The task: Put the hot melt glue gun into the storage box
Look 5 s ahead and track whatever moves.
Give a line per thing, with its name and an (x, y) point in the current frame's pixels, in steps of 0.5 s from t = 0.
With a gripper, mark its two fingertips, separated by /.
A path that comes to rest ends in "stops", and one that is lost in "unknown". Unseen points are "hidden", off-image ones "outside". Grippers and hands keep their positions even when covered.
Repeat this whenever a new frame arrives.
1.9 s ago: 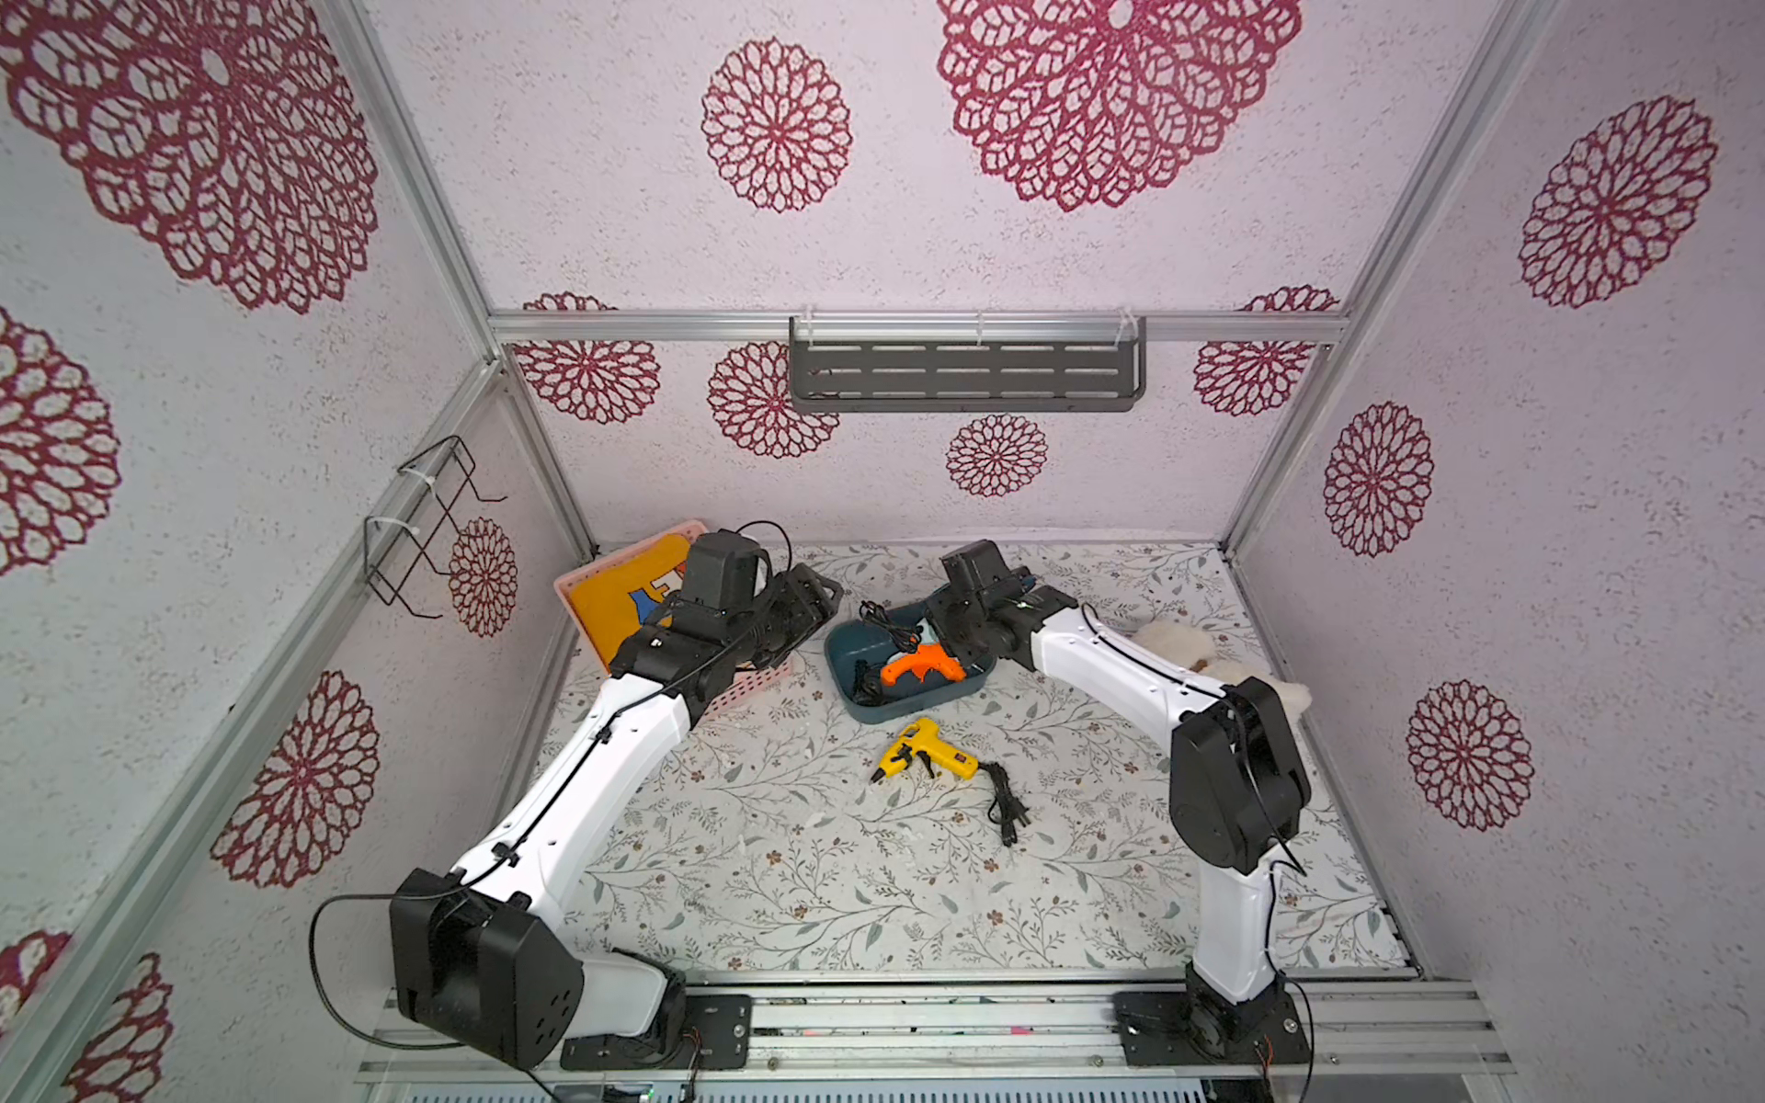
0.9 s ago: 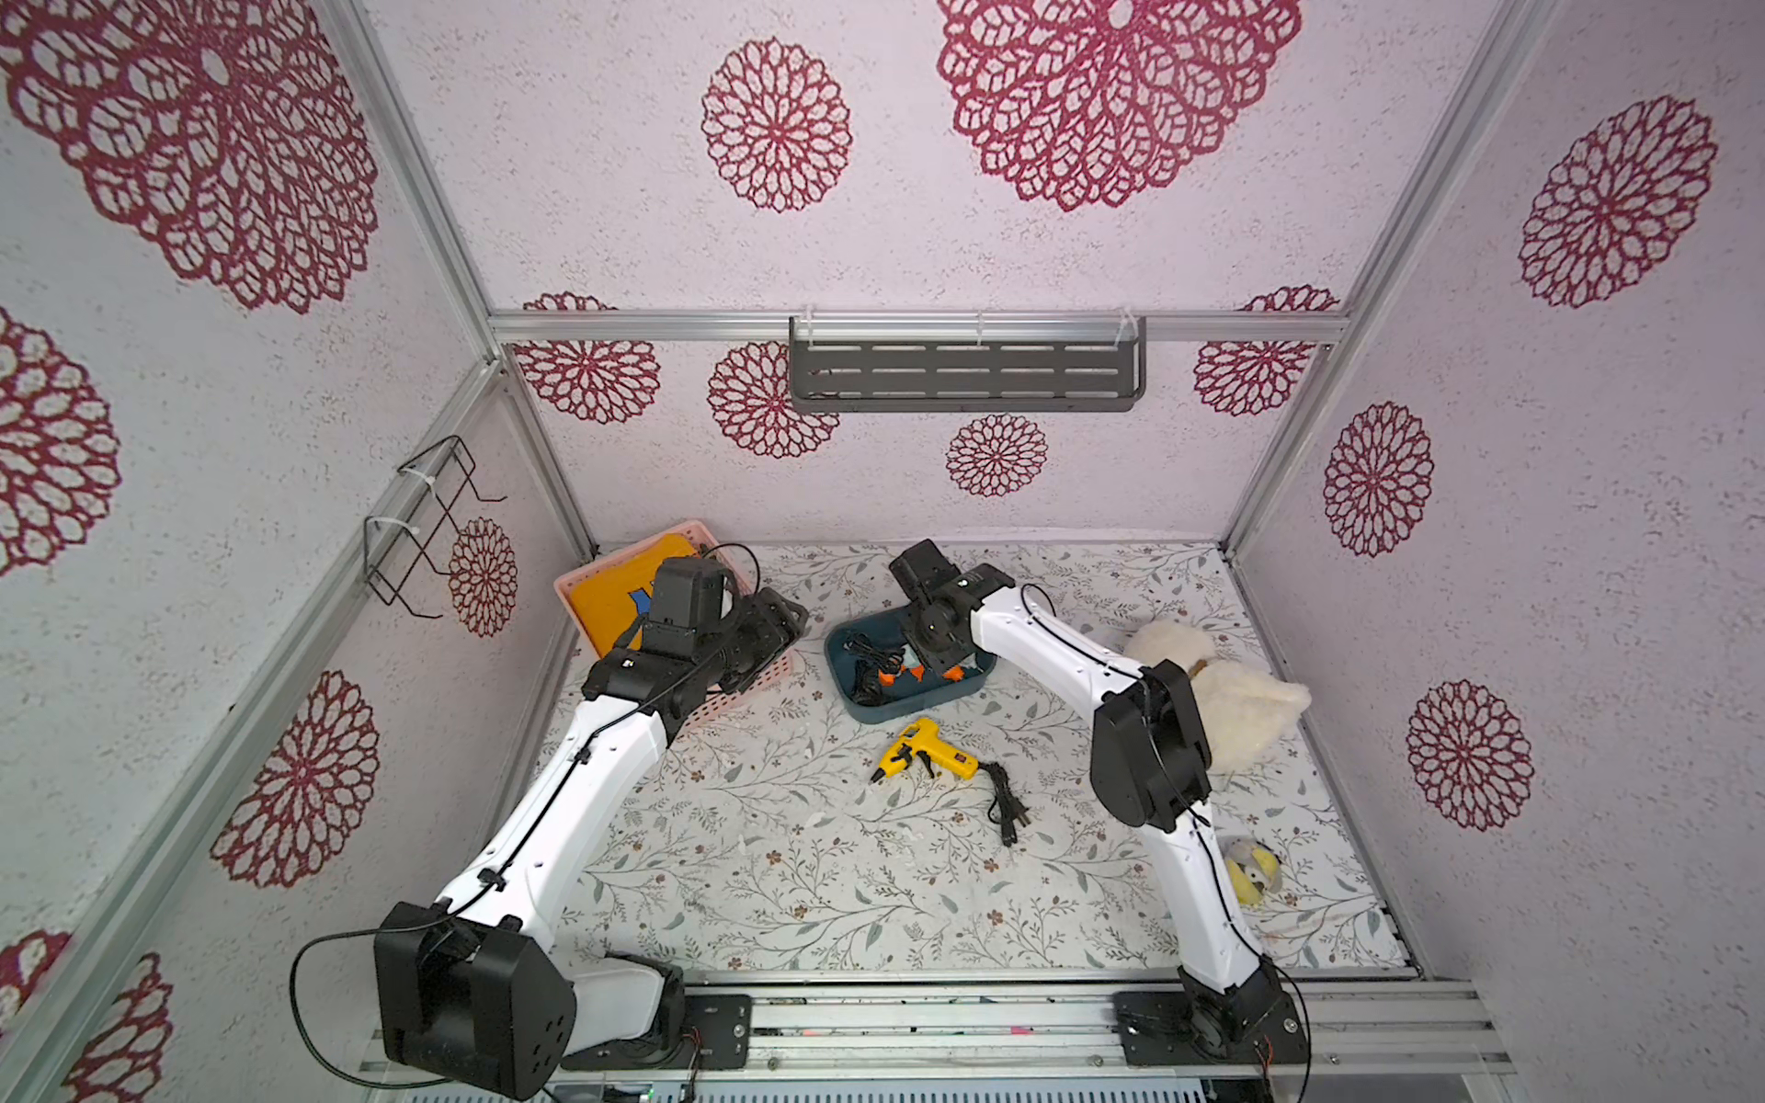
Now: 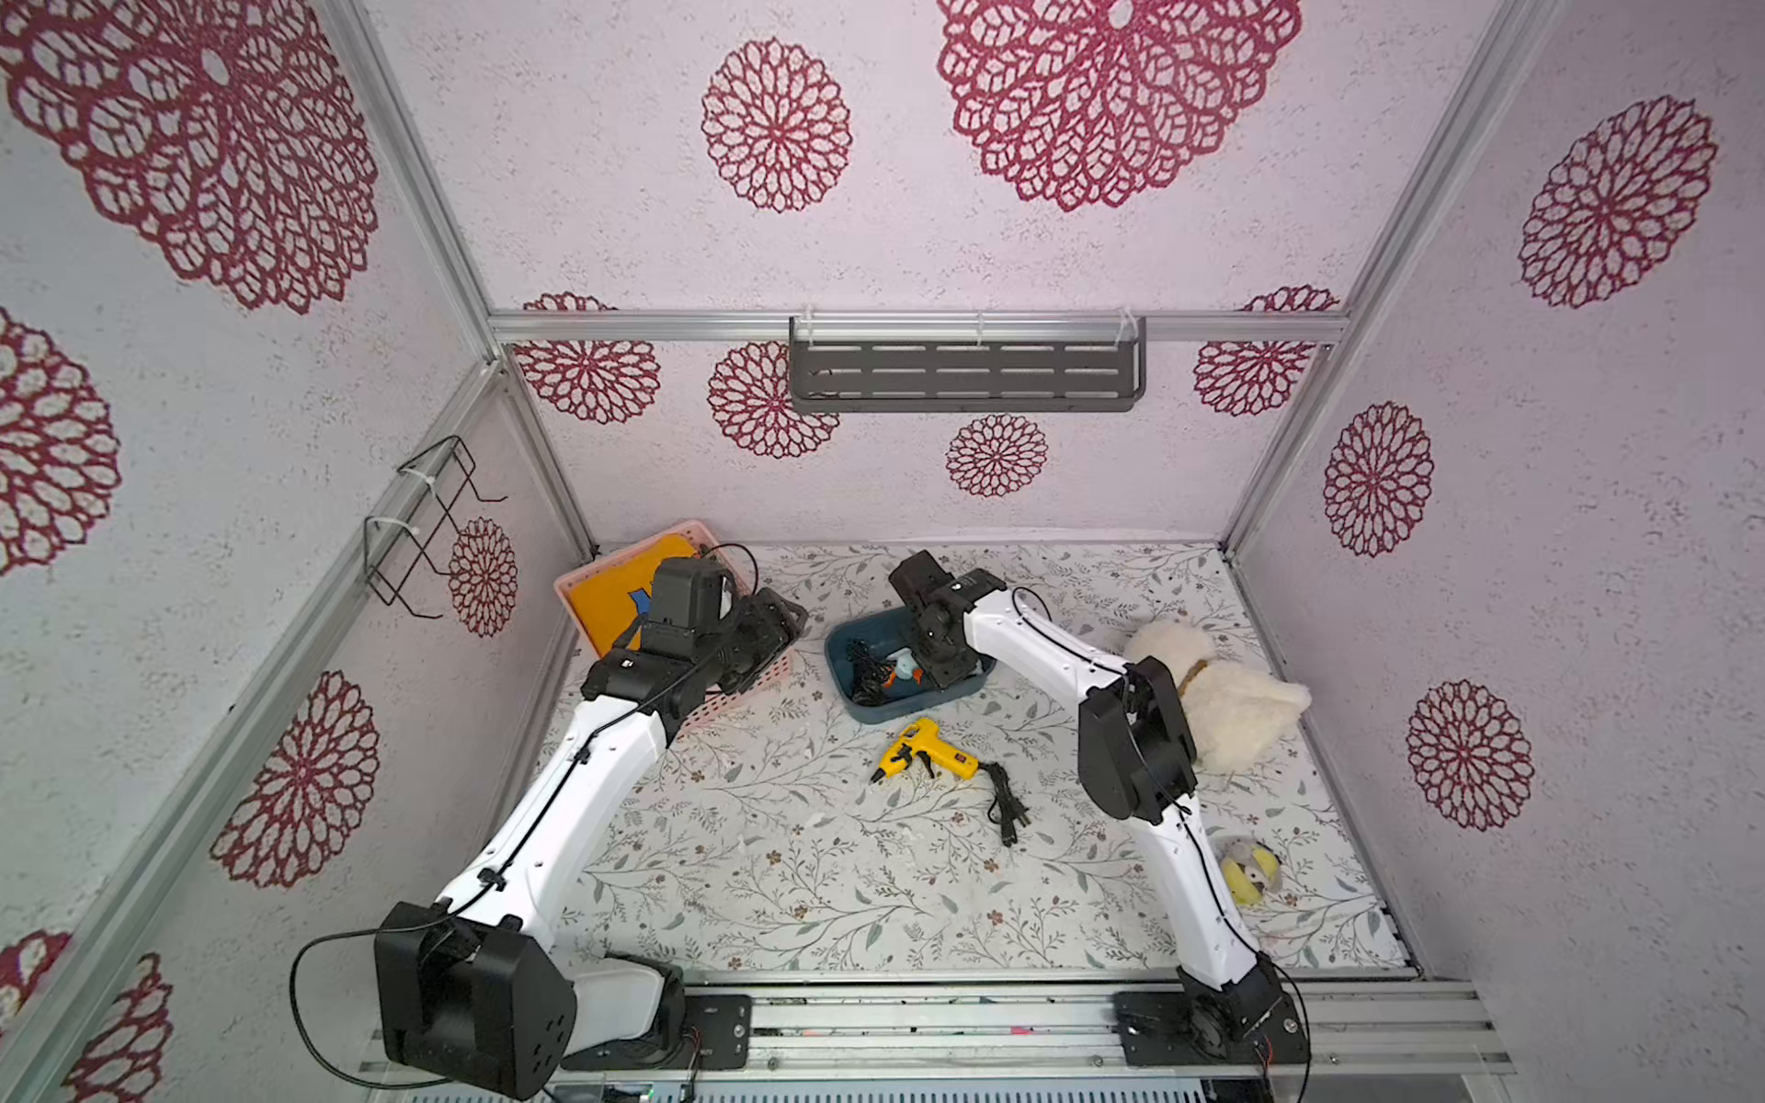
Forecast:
yellow glue gun: (927, 747) (927, 747) (927, 747) (927, 747) (927, 747) (927, 748) (925, 755) (905, 789) stops
robot's left gripper: (771, 647)/(804, 613) (770, 639)/(804, 605) (793, 654)/(835, 629) (834, 705)/(883, 691) (856, 731)/(908, 726) (854, 737)/(906, 733) (850, 735)/(902, 732) (839, 735)/(892, 732) (817, 722)/(871, 717) (780, 740)/(834, 731) (765, 750)/(819, 739)
robot's right gripper: (916, 644)/(942, 677) (907, 600)/(942, 638) (968, 578)/(1021, 587) (1012, 639)/(1067, 632) (1004, 698)/(1043, 687) (993, 756)/(994, 755) (979, 778)/(980, 777) (954, 828)/(966, 815) (924, 769)/(940, 732) (882, 801)/(878, 758) (870, 801)/(866, 760)

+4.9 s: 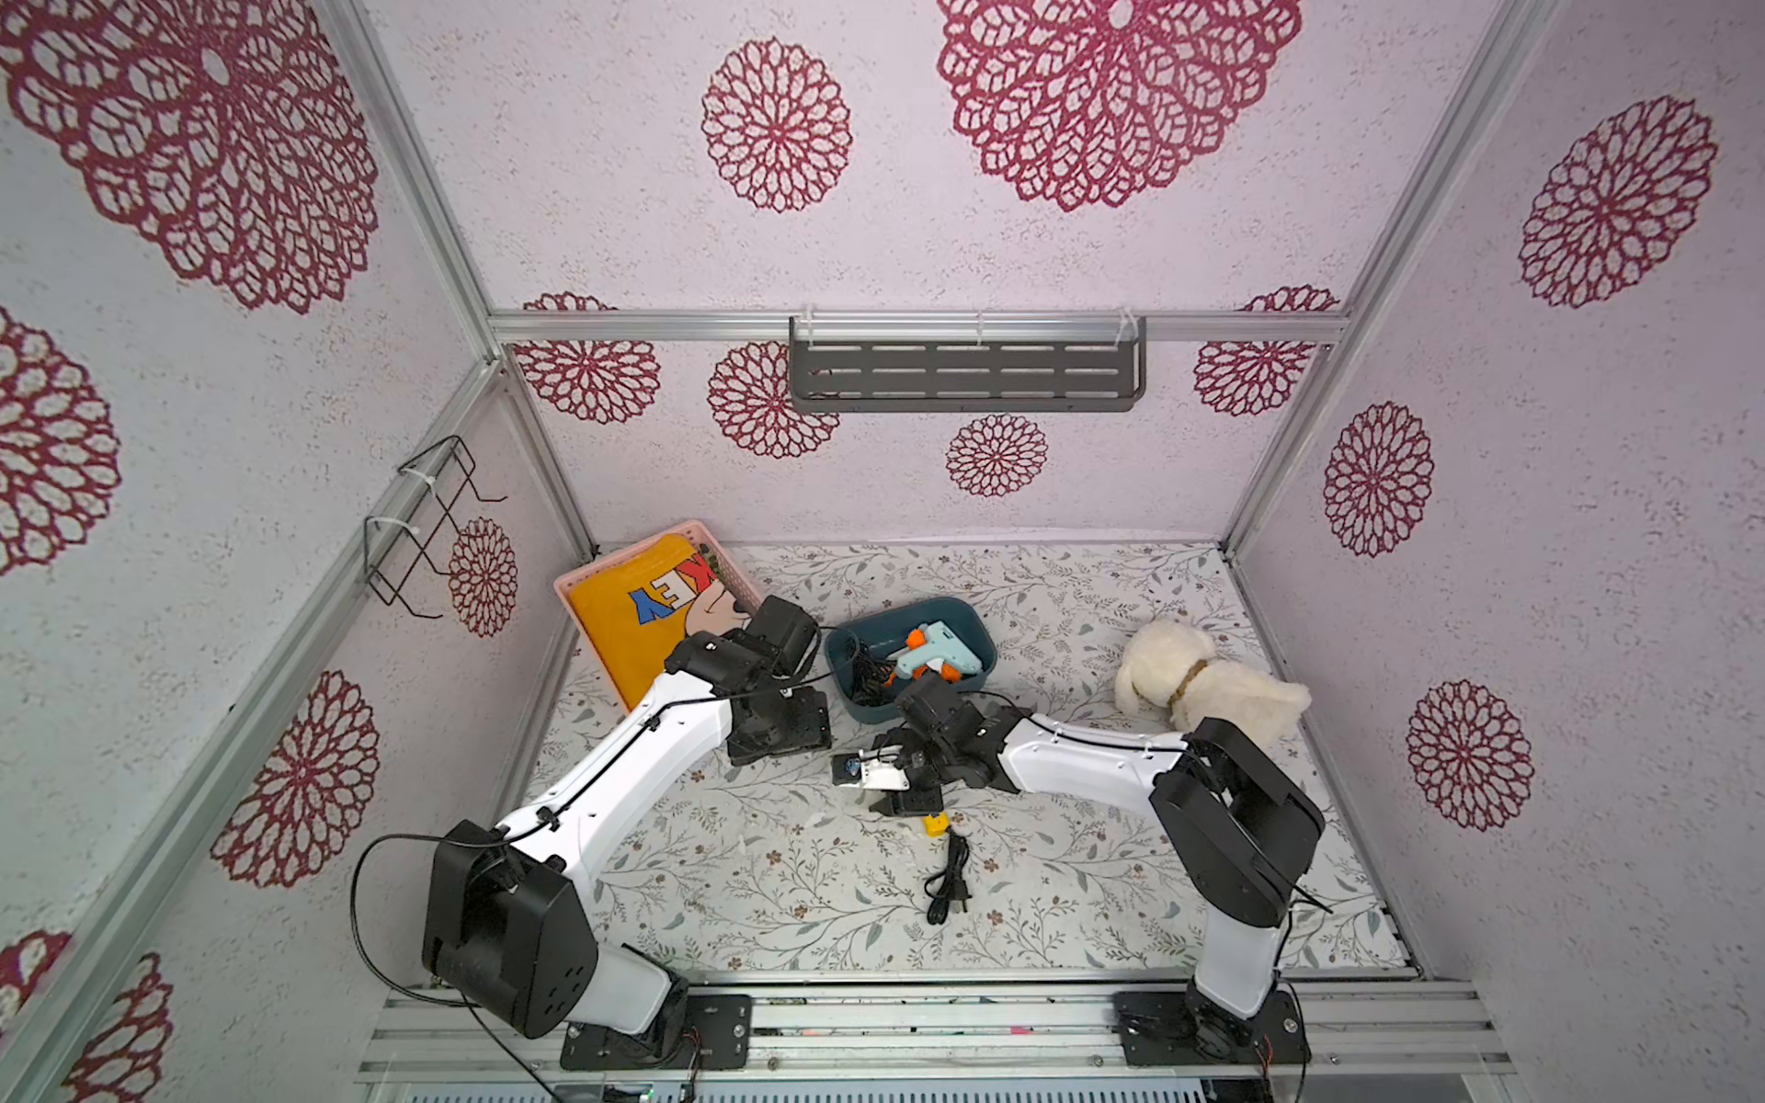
yellow glue gun: (905, 789) (905, 789) (902, 764) (925, 724) (960, 687) (957, 631) (964, 579) (965, 559) (953, 558) stops
robot's left gripper: (767, 751)/(821, 740) (762, 755)/(814, 741) (762, 752)/(814, 738) (753, 741)/(805, 723) (778, 696)/(822, 669) (848, 617)/(863, 583) (908, 571)/(905, 542) (941, 573)/(931, 547) (923, 588)/(934, 567) (921, 617)/(946, 606) (930, 609)/(950, 604)
robot's right gripper: (873, 810)/(868, 769) (872, 801)/(869, 759) (863, 760)/(863, 758) (876, 733)/(877, 730) (940, 663)/(941, 661) (980, 599)/(980, 599) (1003, 547)/(1002, 548) (1010, 531)/(1010, 532) (1000, 526)/(999, 527) (985, 530)/(984, 531) (981, 533)/(980, 534)

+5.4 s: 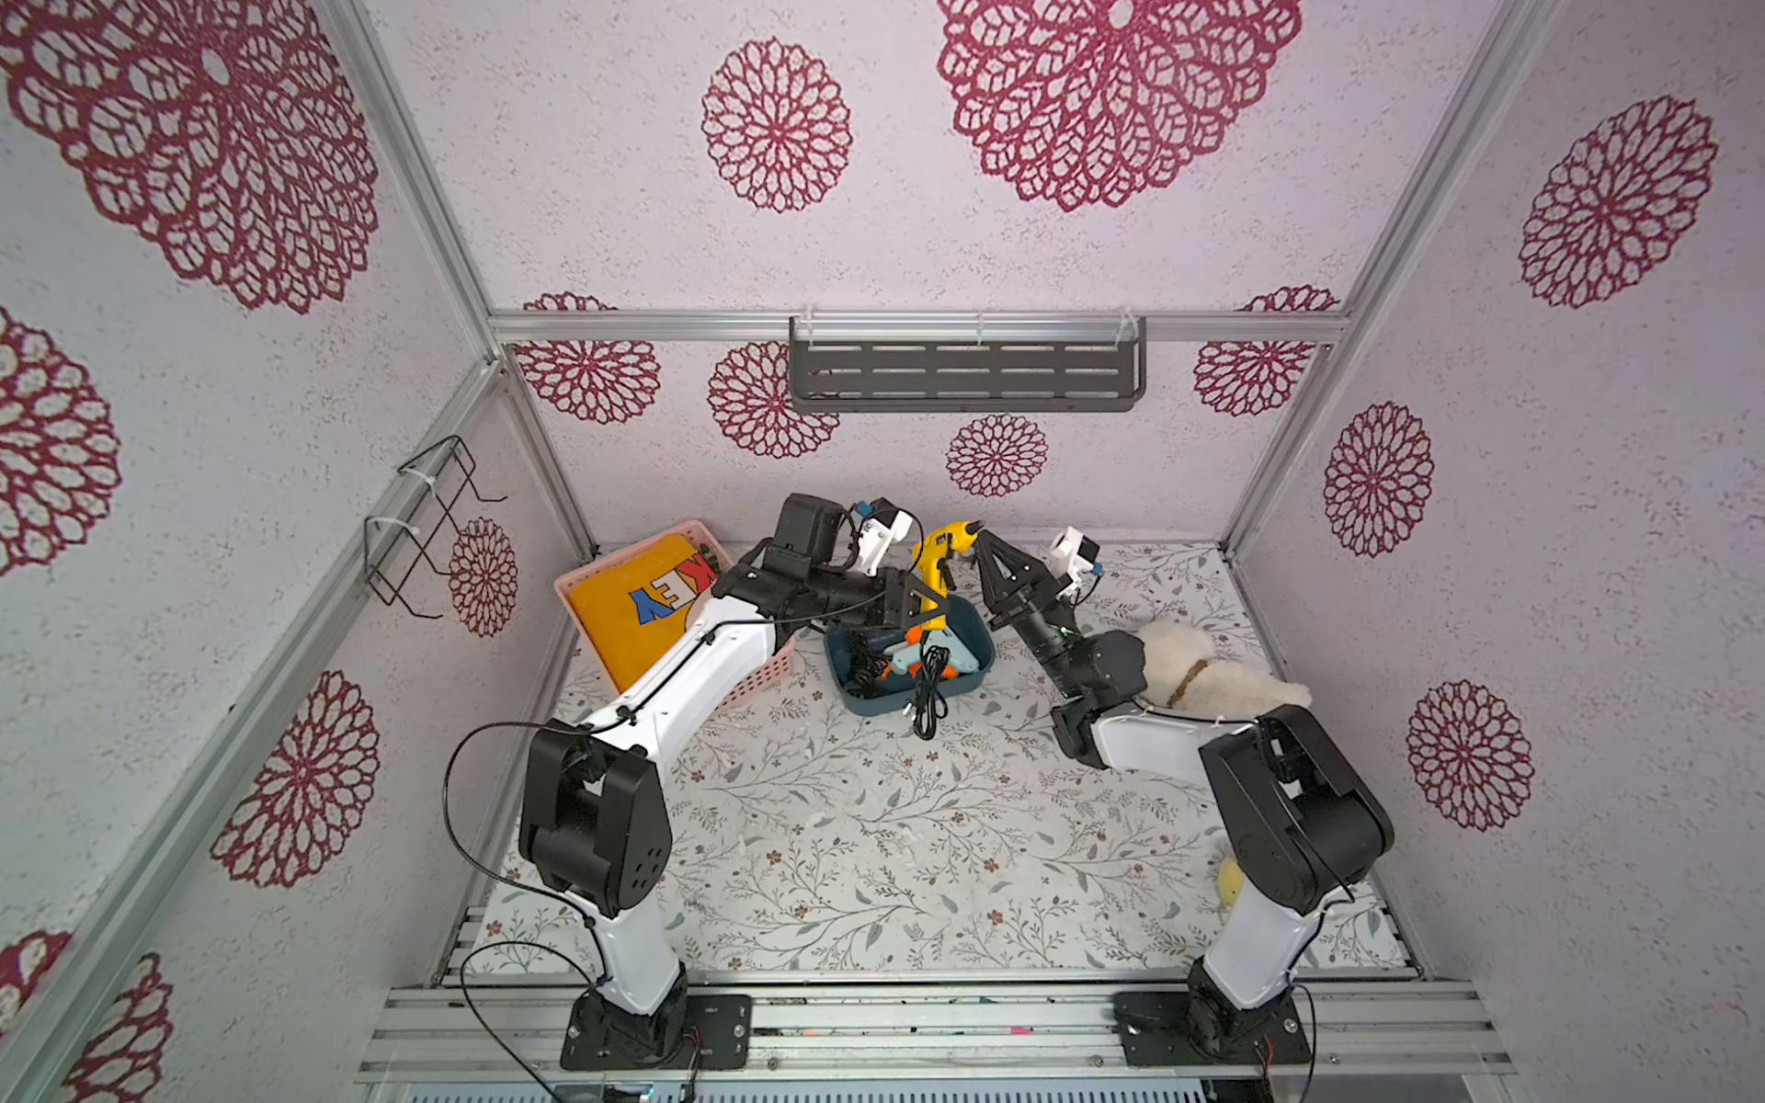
yellow glue gun: (943, 557) (921, 567) (924, 570) (945, 579) (937, 614) (933, 628) (934, 626) (935, 622) (933, 616) (930, 613) (918, 614)
robot's left gripper: (929, 609)/(945, 607) (879, 586)/(899, 589) (880, 612)/(899, 621) (902, 599)/(920, 611) (889, 636)/(905, 650) (882, 645)/(900, 662) (875, 645)/(894, 663) (884, 633)/(905, 654) (882, 620)/(909, 646) (873, 609)/(910, 647) (848, 528)/(899, 575)
robot's right gripper: (980, 534)/(978, 535) (1053, 532)/(1032, 544) (1063, 578)/(1060, 579) (1067, 593)/(1065, 595) (1068, 598)/(1067, 600) (1066, 599)/(1065, 601) (1063, 600)/(1063, 603) (1061, 600)/(1061, 603) (1060, 595)/(1060, 599) (1059, 594)/(1059, 598) (1074, 581)/(1078, 582)

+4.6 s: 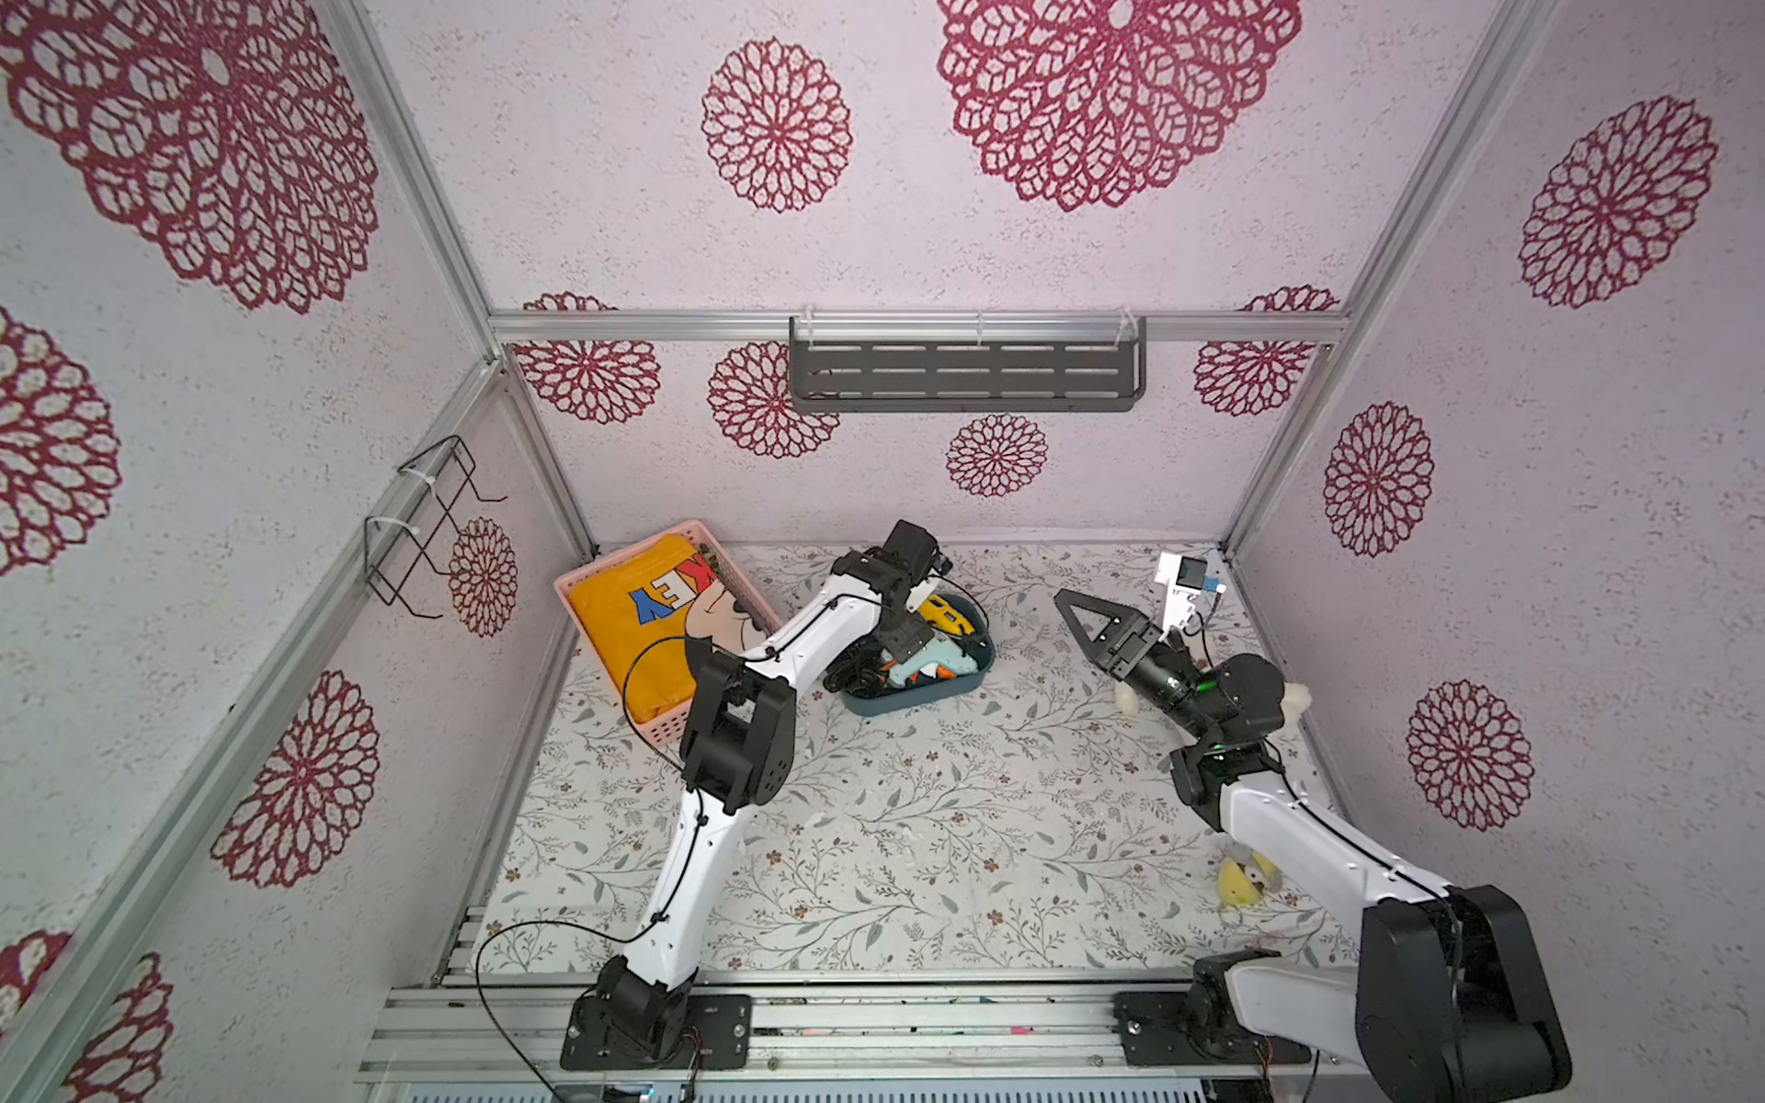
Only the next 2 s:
robot's left gripper: (869, 602)/(909, 644) (832, 515)/(888, 560) (632, 601)/(708, 588) (587, 684)/(657, 655) (574, 680)/(642, 651)
robot's right gripper: (1059, 594)/(1059, 598) (1088, 577)/(1095, 577) (1163, 626)/(1220, 634) (1153, 703)/(1214, 712) (1131, 695)/(1203, 702)

